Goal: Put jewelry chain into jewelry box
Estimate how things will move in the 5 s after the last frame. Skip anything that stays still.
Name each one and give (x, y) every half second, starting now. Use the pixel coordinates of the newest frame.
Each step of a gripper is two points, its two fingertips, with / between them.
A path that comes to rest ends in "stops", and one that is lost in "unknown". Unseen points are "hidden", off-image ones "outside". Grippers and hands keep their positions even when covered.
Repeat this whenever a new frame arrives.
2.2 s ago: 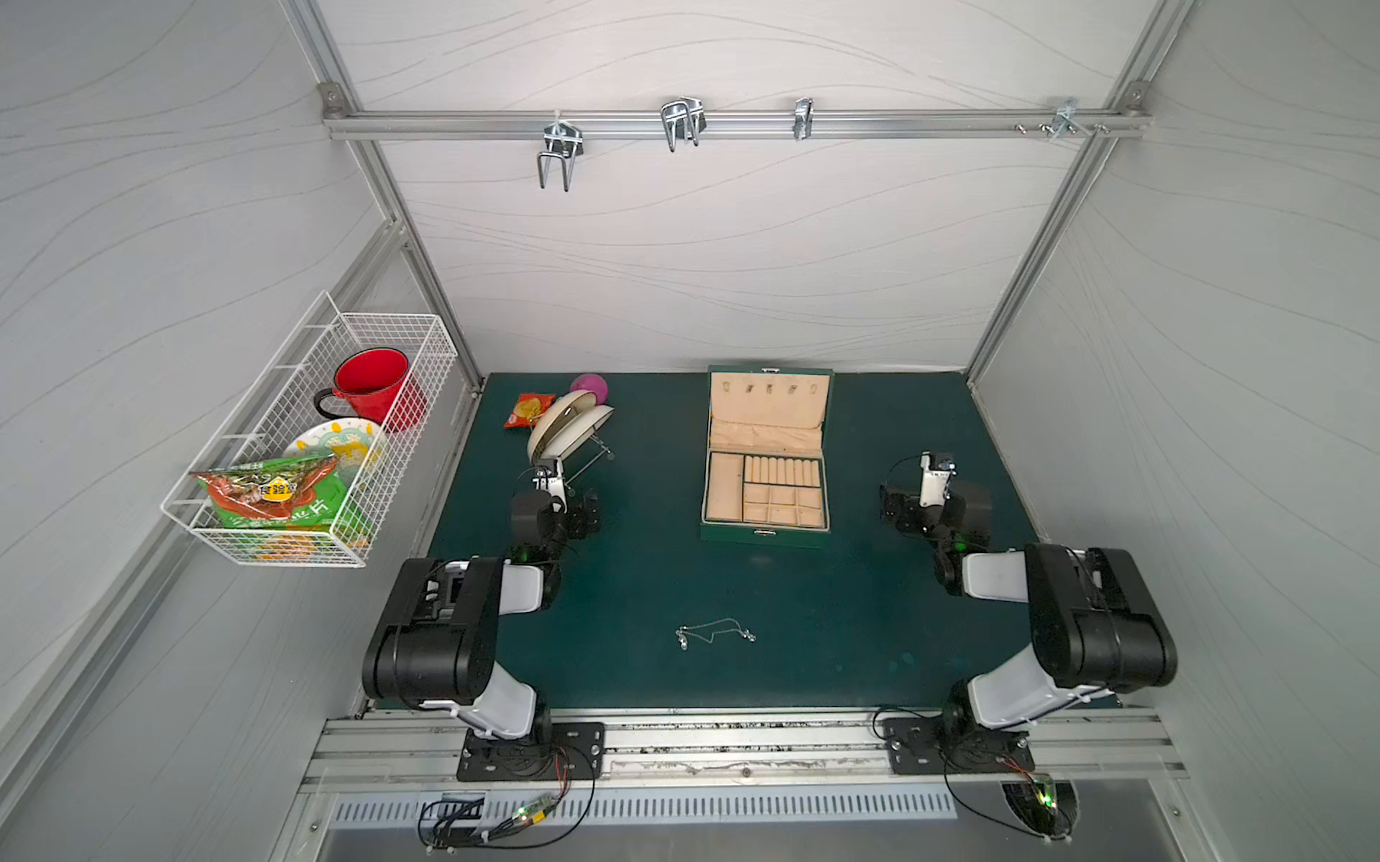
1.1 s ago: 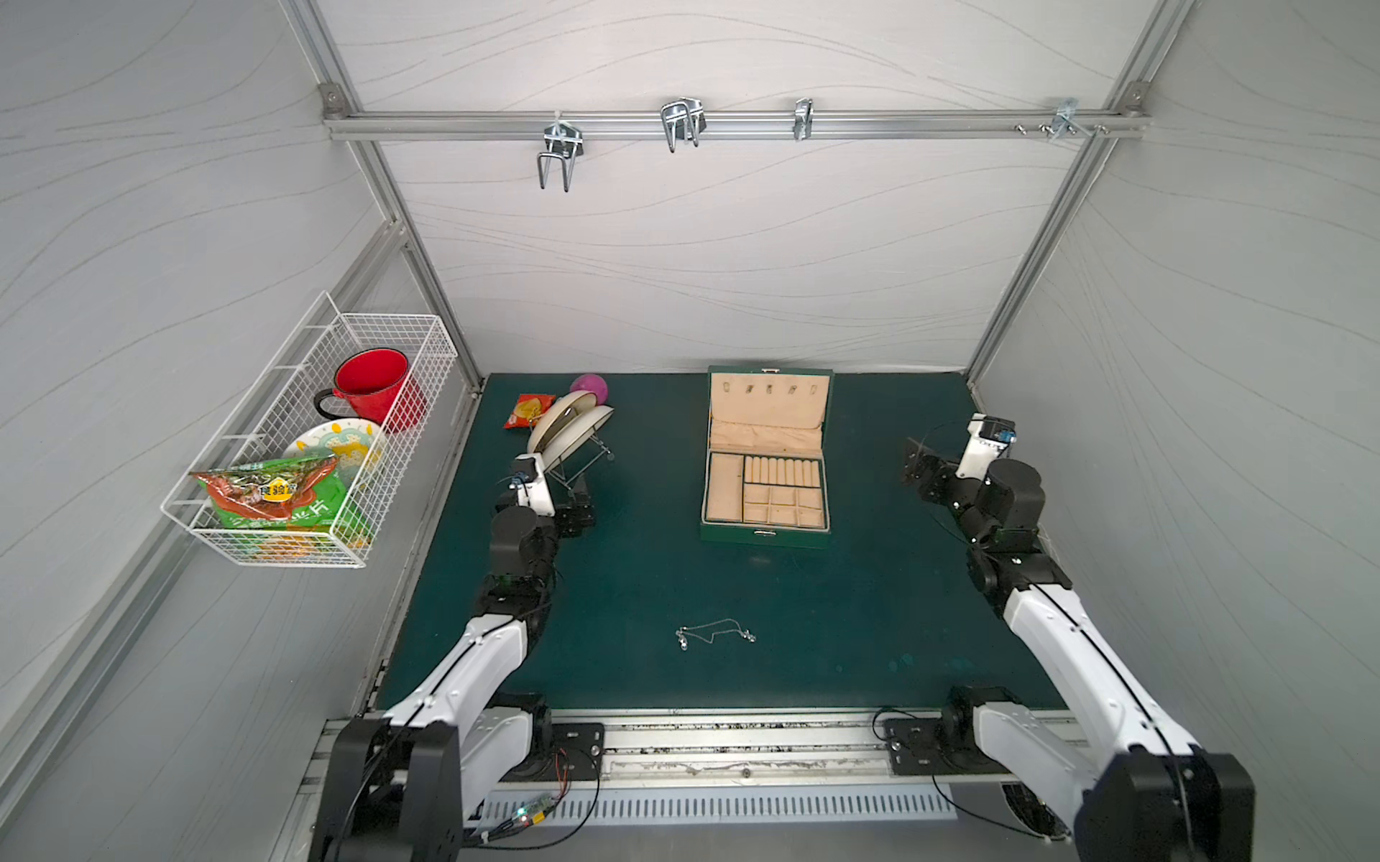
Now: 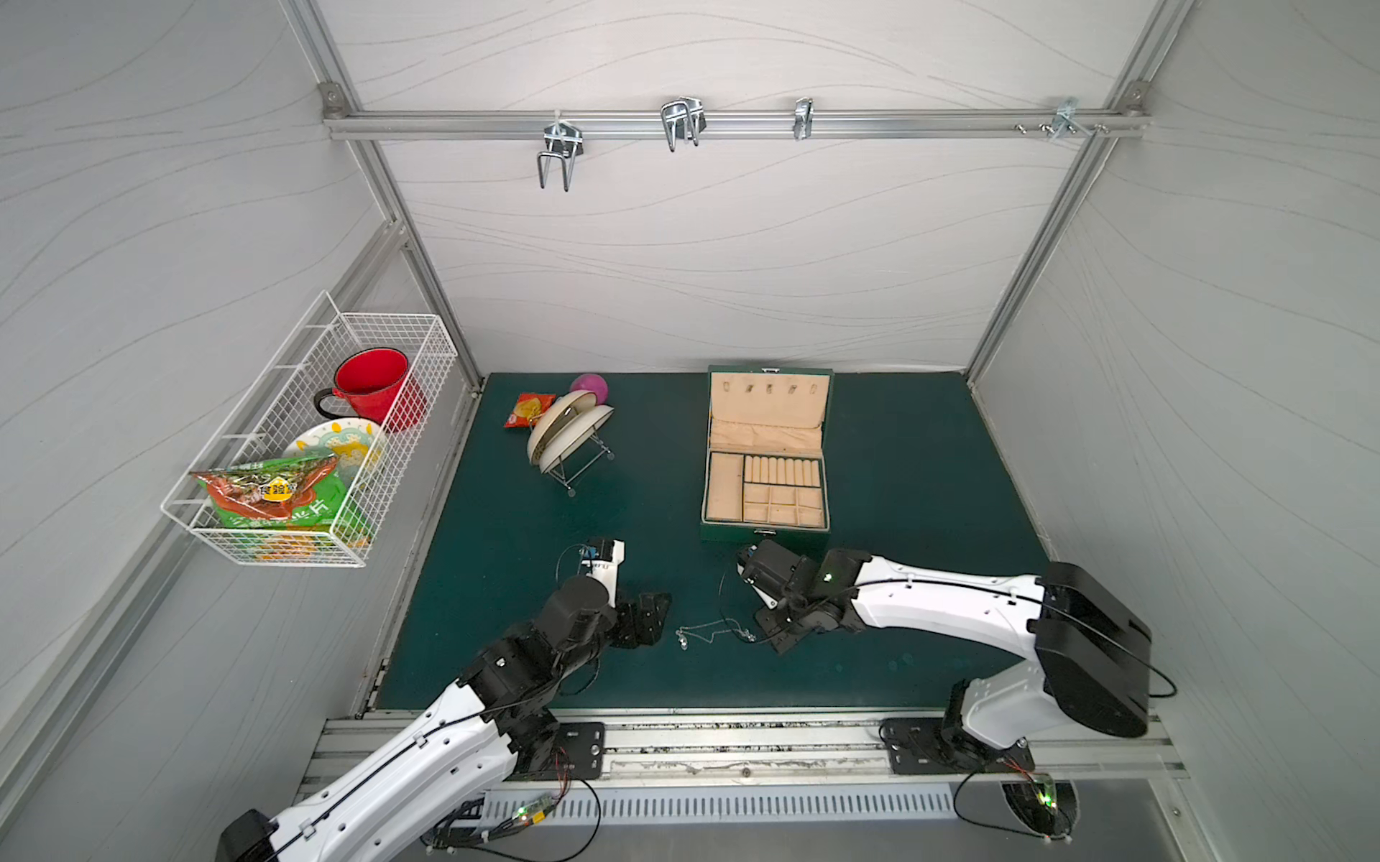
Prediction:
silver jewelry chain: (714, 631) (714, 631) (714, 631) (721, 628) (738, 618) (745, 604) (761, 589) (769, 581) (765, 573) (754, 582) (742, 605)
left gripper: (668, 597)/(658, 634) (665, 593)/(655, 634) (668, 595)/(656, 635) (692, 608)/(677, 640) (737, 628)/(720, 645) (763, 609)/(750, 625) (773, 597)/(768, 617) (778, 580)/(778, 602) (778, 557)/(777, 569) (771, 564)/(769, 570) (763, 581)/(761, 588)
right gripper: (757, 616)/(778, 651) (736, 621)/(758, 654) (734, 621)/(756, 652) (749, 610)/(766, 634) (770, 585)/(776, 594) (770, 568)/(774, 576) (772, 546)/(774, 552) (774, 539)/(776, 546) (777, 545)/(780, 553) (784, 555)/(782, 571) (781, 576)/(774, 604)

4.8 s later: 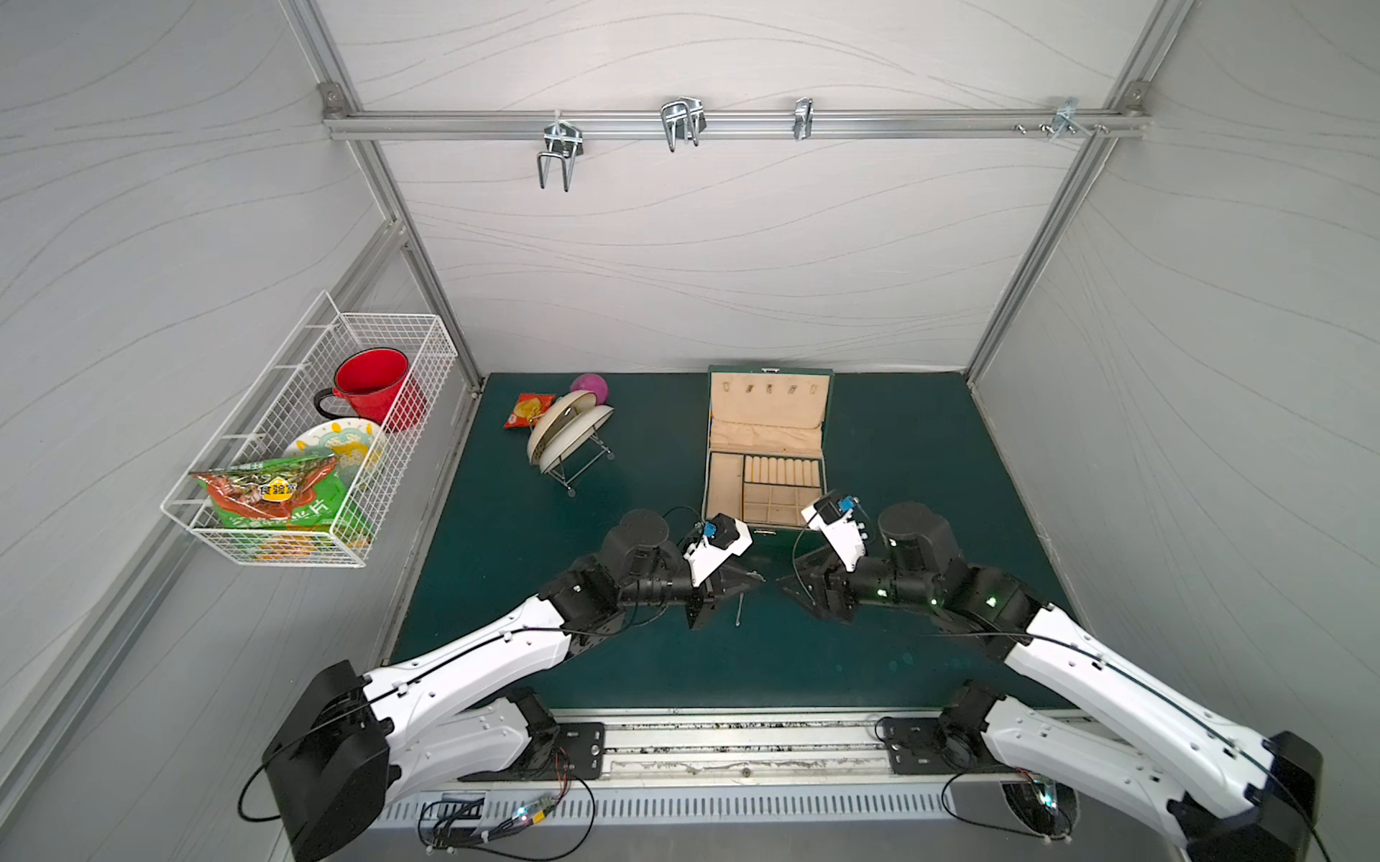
silver jewelry chain: (744, 595) (740, 621) (744, 623) (744, 621) (744, 621) (756, 610) (761, 614) (765, 604) (763, 580) (759, 583) (765, 569)
left gripper: (763, 575)/(761, 582) (763, 590)/(761, 597) (763, 597)/(761, 603) (765, 598)/(763, 605) (763, 599)/(761, 606) (760, 577)/(764, 611) (767, 559)/(773, 608) (784, 573)/(784, 609) (790, 598)/(788, 616) (782, 621)/(780, 628) (778, 627)/(776, 634)
right gripper: (789, 562)/(781, 586) (768, 597)/(763, 631) (768, 593)/(763, 623) (761, 596)/(757, 618) (755, 594)/(753, 606) (762, 581)/(762, 587) (770, 573)/(770, 580) (772, 559)/(772, 565) (775, 533)/(775, 539) (779, 514)/(779, 521) (783, 506)/(783, 513)

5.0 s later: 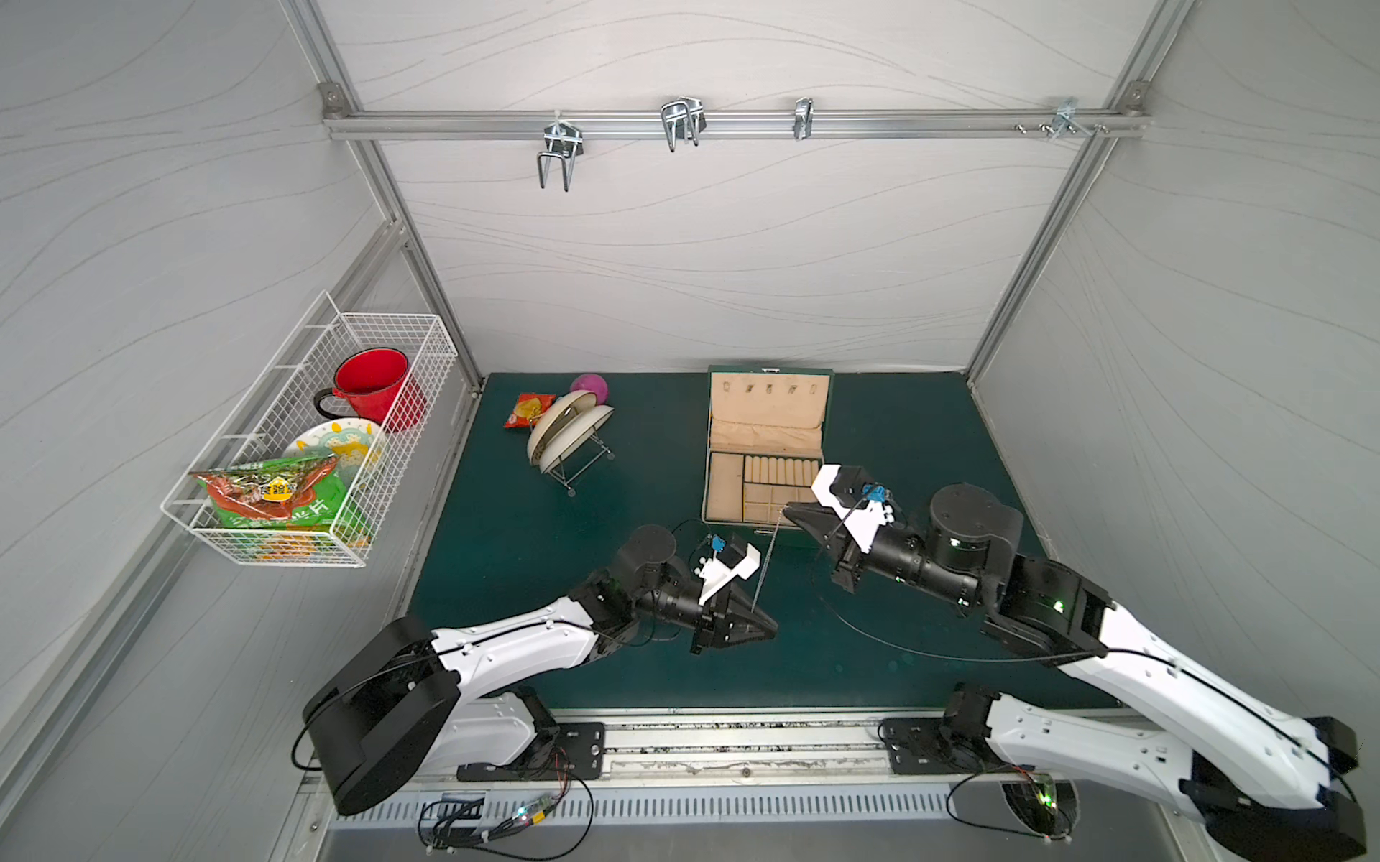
silver jewelry chain: (765, 569) (765, 571) (765, 573) (769, 568) (776, 572) (770, 571) (759, 569) (714, 571) (746, 550) stops
left gripper: (778, 627)/(776, 634) (776, 627)/(774, 634) (775, 627)/(772, 634) (757, 603)/(755, 610) (763, 581)/(761, 587) (769, 564)/(766, 571) (770, 550)/(768, 556) (774, 531)/(772, 536) stops
right gripper: (783, 506)/(783, 513) (783, 504)/(783, 511) (784, 504)/(784, 511) (802, 509)/(802, 515) (801, 546)/(801, 552) (801, 556)/(794, 576) (804, 554)/(789, 590) (764, 554)/(753, 574) (748, 550)/(744, 558) stops

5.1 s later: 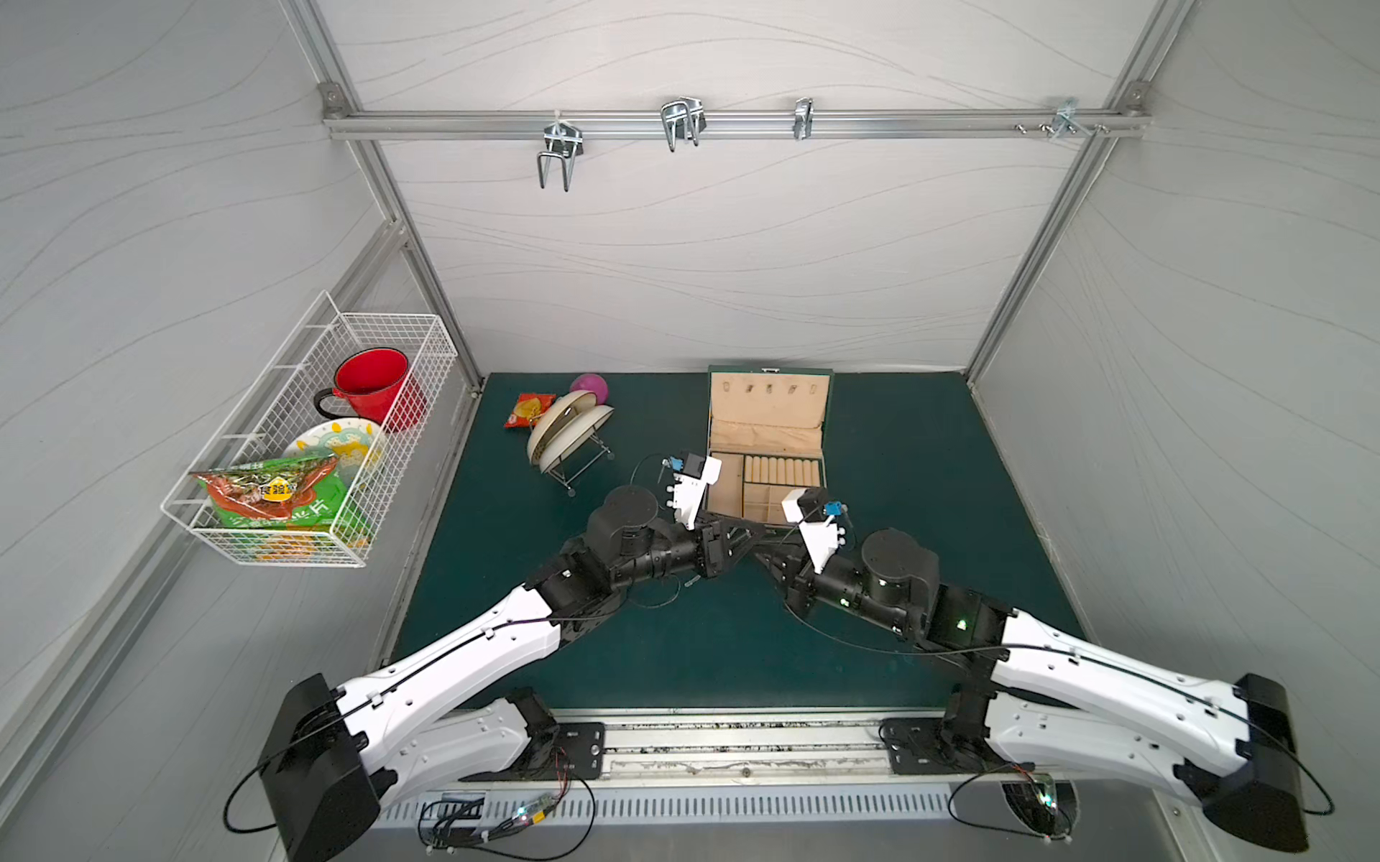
silver jewelry chain: (750, 547) (778, 569) (768, 583) (785, 610) (760, 579) (776, 573) (778, 568) (770, 577) (766, 587) (767, 590) (769, 577)
left gripper: (763, 526)/(763, 537) (746, 542)/(747, 562) (746, 530)/(759, 568) (773, 550)/(777, 594) (789, 583)/(783, 613) (789, 602)/(783, 621) (787, 607)/(783, 619) stops
right gripper: (748, 543)/(748, 550) (774, 537)/(774, 543) (781, 553)/(781, 559) (778, 560)/(778, 566) (777, 553)/(777, 559) (783, 536)/(783, 542) (790, 524)/(790, 530) (793, 523)/(793, 530) (799, 524)/(799, 530) (790, 520)/(790, 527) (782, 512)/(782, 519)

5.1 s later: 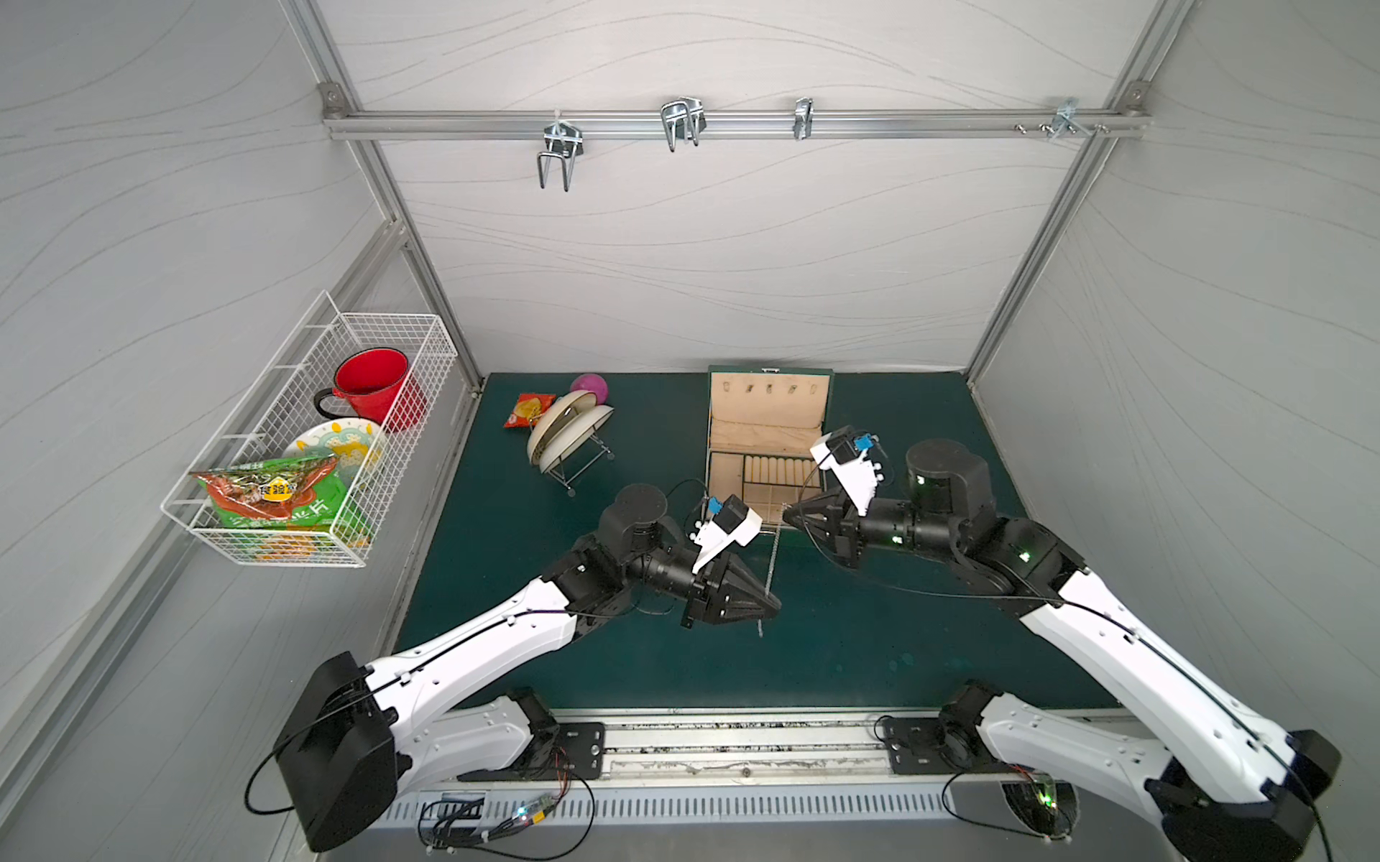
silver jewelry chain: (770, 573) (769, 577) (763, 578) (756, 586) (753, 584) (750, 578) (739, 565) (726, 548) (705, 534) stops
left gripper: (781, 603)/(778, 610) (780, 602)/(778, 608) (772, 585)/(770, 591) (768, 567)/(766, 573) (769, 560)/(767, 566) (766, 556)/(764, 563) (754, 541)/(752, 548) (740, 523)/(738, 530) (719, 504)/(717, 511) (712, 496)/(709, 503) (713, 496)/(710, 502)
right gripper: (781, 511)/(781, 517) (783, 514)/(783, 521) (787, 533)/(787, 539) (778, 560)/(778, 566) (769, 565)/(769, 572) (762, 572)/(764, 580) (781, 538)/(773, 554) (805, 493)/(785, 518) (804, 434)/(785, 459) (787, 407)/(774, 431) (778, 398)/(768, 423)

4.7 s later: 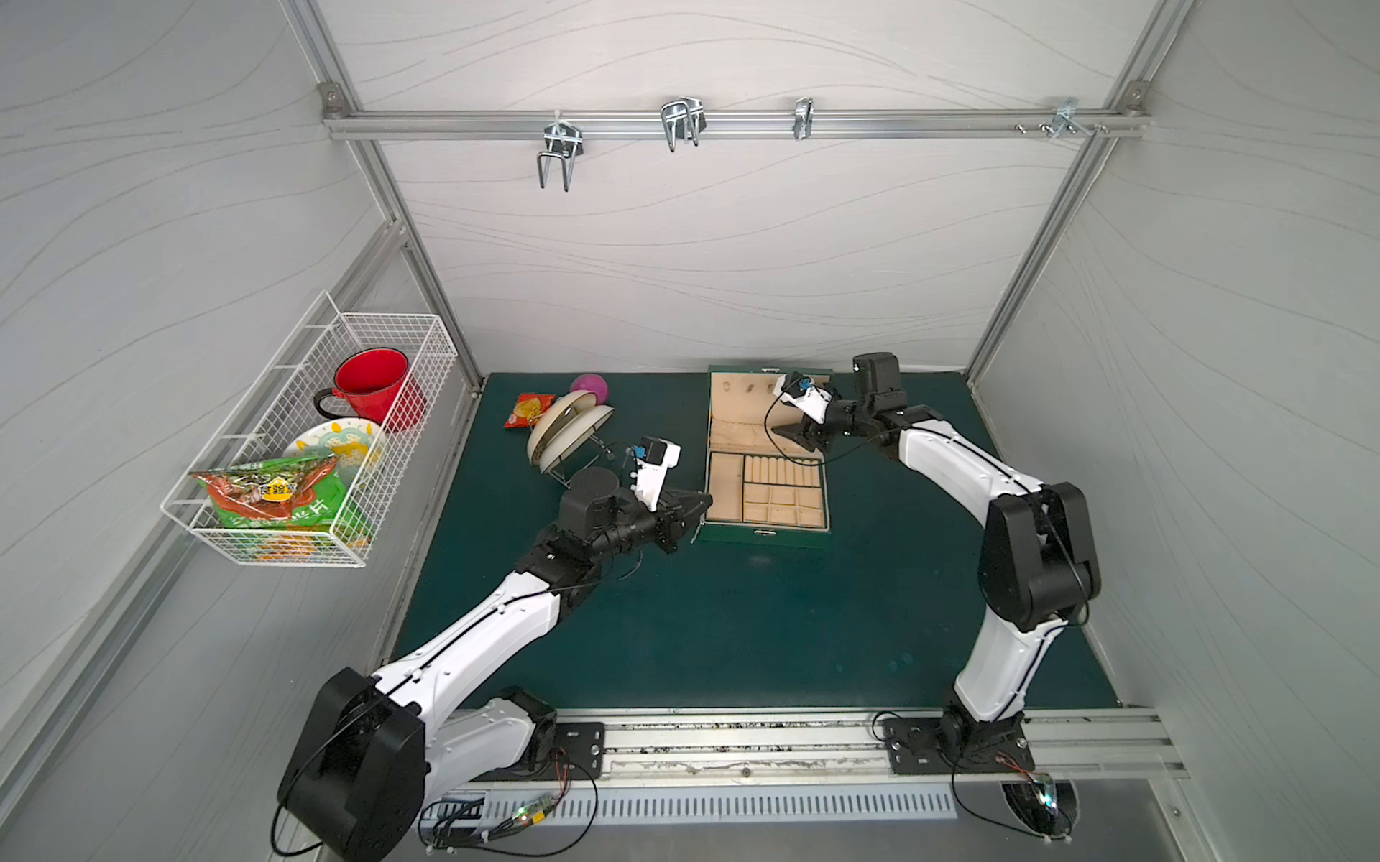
right gripper: (781, 405)/(770, 429) (777, 394)/(767, 420) (772, 387)/(762, 413) (767, 384)/(758, 410) (765, 378)/(759, 402) (768, 377)/(761, 399) (767, 380)/(763, 402) (766, 387)/(763, 411) (767, 393)/(765, 429) (786, 391)/(777, 425) (820, 399)/(810, 420)

